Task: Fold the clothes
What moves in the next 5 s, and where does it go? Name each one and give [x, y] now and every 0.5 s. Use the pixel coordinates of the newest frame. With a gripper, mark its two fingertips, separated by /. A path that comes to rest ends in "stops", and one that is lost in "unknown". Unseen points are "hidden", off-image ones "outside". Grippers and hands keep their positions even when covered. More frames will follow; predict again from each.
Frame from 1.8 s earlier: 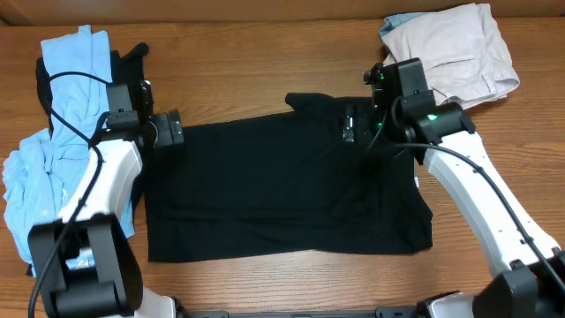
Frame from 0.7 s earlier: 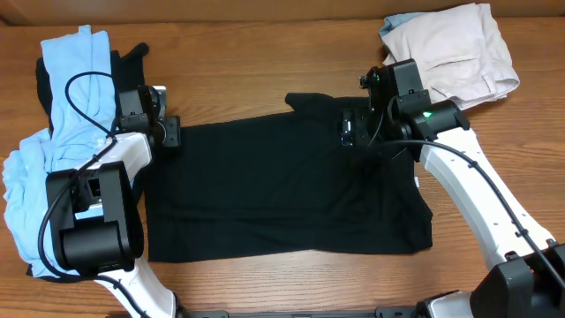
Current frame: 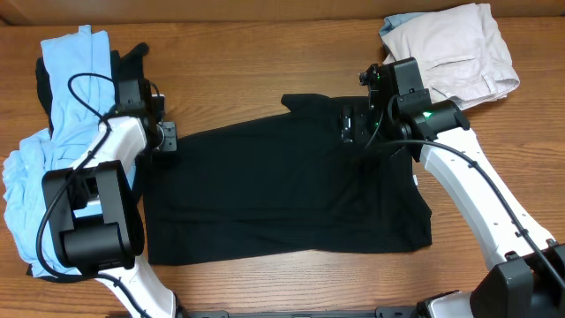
black t-shirt: [290, 186] [290, 186] [290, 186] [289, 186] [288, 185] [286, 183] [285, 183] [284, 187] [288, 198] [293, 207] [293, 207]
robot's left gripper: [159, 142]/[161, 142] [135, 127]/[165, 127] [153, 139]/[160, 139] [151, 132]/[151, 132] [152, 128]/[152, 128] [152, 127]/[153, 127] [150, 130]/[151, 130] [148, 138]/[149, 138] [156, 172]/[157, 172] [166, 196]/[167, 196] [169, 191]/[170, 191]
robot's right gripper: [343, 127]/[377, 122] [343, 128]/[378, 123] [342, 127]/[377, 122] [344, 100]/[372, 96] [343, 103]/[371, 99] [354, 105]/[365, 103] [365, 94]/[366, 94] [384, 116]/[385, 116] [392, 166]/[393, 166] [397, 182]/[413, 185] [354, 149]/[383, 148]

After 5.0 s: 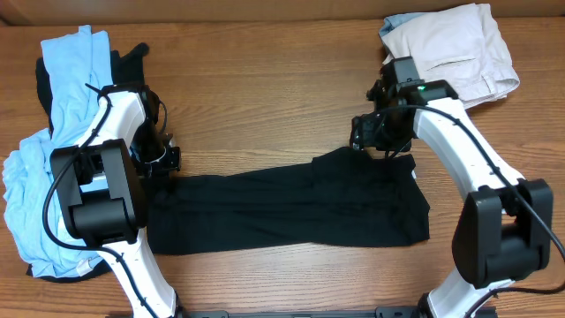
black t-shirt: [293, 207] [293, 207] [294, 205] [290, 183] [287, 185] [291, 199] [296, 204] stops
robot's left gripper: [169, 191]/[170, 191] [170, 188]/[170, 188] [169, 188]/[170, 188] [156, 137]/[156, 137] [158, 142]/[158, 142] [157, 168]/[158, 168] [160, 206]/[162, 206] [137, 189]/[180, 181] [129, 174]/[176, 162] [137, 212]/[178, 196] [135, 222]/[175, 206]
robot's right gripper: [354, 149]/[383, 148] [354, 156]/[373, 156] [361, 160]/[361, 160] [357, 90]/[357, 90] [374, 133]/[374, 133] [396, 185]/[396, 185] [402, 195]/[413, 198] [394, 190]/[421, 195] [394, 176]/[427, 177] stops

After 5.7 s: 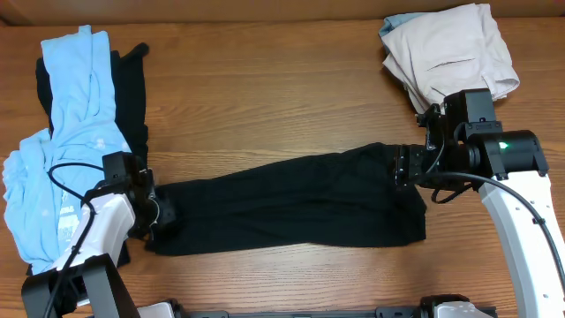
black t-shirt: [295, 204] [289, 203] [292, 201] [301, 197] [307, 197] [307, 197] [307, 197] [307, 197] [309, 196] [341, 188] [315, 189]
robot's left gripper: [157, 224]/[176, 216] [164, 221]/[165, 221] [166, 172]/[167, 171] [241, 164]/[242, 165] [283, 179]/[298, 185] [280, 155]/[308, 167] [243, 129]/[279, 141] [234, 130]/[271, 141] [226, 130]/[262, 141] [201, 124]/[239, 133] [188, 120]/[227, 126]
robot's right gripper: [392, 176]/[424, 177] [392, 176]/[423, 177] [391, 172]/[423, 173] [391, 169]/[422, 170] [390, 167]/[422, 168] [382, 173]/[417, 176] [366, 195]/[403, 200] [355, 196]/[378, 200] [366, 205]/[367, 205] [398, 179]/[399, 179] [290, 179]/[295, 178]

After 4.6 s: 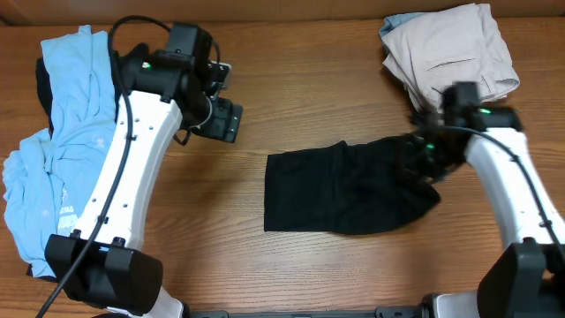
black t-shirt: [347, 186] [310, 190] [293, 194] [290, 193] [275, 186] [260, 179] [260, 179] [260, 179] [246, 198] [239, 210] [240, 213]
robot's left gripper: [195, 124]/[234, 131] [188, 118]/[227, 124] [191, 120]/[229, 125] [156, 112]/[201, 111] [142, 109]/[187, 106] [139, 96]/[185, 93] [125, 96]/[171, 91] [128, 97]/[173, 92] [126, 97]/[172, 93] [121, 97]/[168, 93] [121, 99]/[167, 95]
robot's right gripper: [384, 173]/[385, 173] [269, 190]/[283, 186] [276, 170]/[296, 165] [298, 171]/[318, 172] [281, 150]/[281, 150] [231, 163]/[246, 160] [271, 186]/[291, 183] [289, 194]/[290, 194] [256, 211]/[256, 211] [239, 250]/[255, 238] [252, 202]/[270, 196]

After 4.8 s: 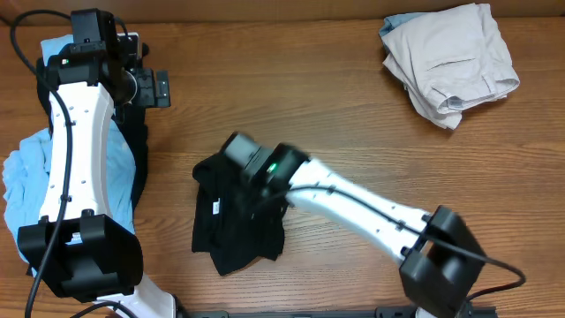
black t-shirt: [240, 213] [240, 213] [271, 192] [308, 170] [315, 165] [314, 164] [335, 140] [439, 55] [490, 13] [456, 28] [438, 43]
robot's left gripper: [119, 97]/[166, 94] [127, 106]/[171, 102] [131, 112]/[174, 108] [131, 111]/[174, 107] [131, 112]/[174, 108] [131, 112]/[174, 108] [130, 113]/[173, 108] [129, 111]/[173, 107] [131, 110]/[174, 105] [132, 108]/[174, 103] [131, 105]/[174, 101]
robot's right gripper: [250, 207]/[268, 200] [253, 217]/[274, 212] [310, 176]/[331, 177] [297, 145]/[321, 143] [278, 165]/[311, 166] [293, 170]/[296, 170] [333, 129]/[335, 129] [449, 47]/[451, 48] [498, 9]/[501, 9] [448, 42]/[455, 42] [414, 44]/[462, 42]

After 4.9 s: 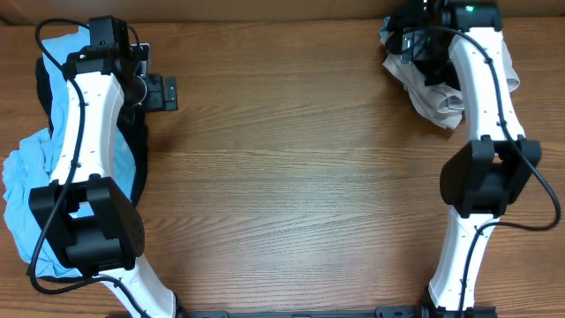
robot's left gripper: [131, 105]/[174, 101] [131, 105]/[174, 101] [131, 105]/[174, 101] [132, 105]/[174, 101] [132, 105]/[174, 101] [132, 105]/[174, 101] [132, 105]/[174, 101] [132, 105]/[174, 101] [126, 97]/[170, 93] [106, 134]/[163, 132] [137, 175]/[188, 177]
robot's right gripper: [413, 57]/[458, 53] [416, 26]/[482, 20] [383, 74]/[441, 63] [381, 63]/[440, 50] [408, 136]/[465, 126] [399, 178]/[448, 171] [396, 182]/[444, 175] stops

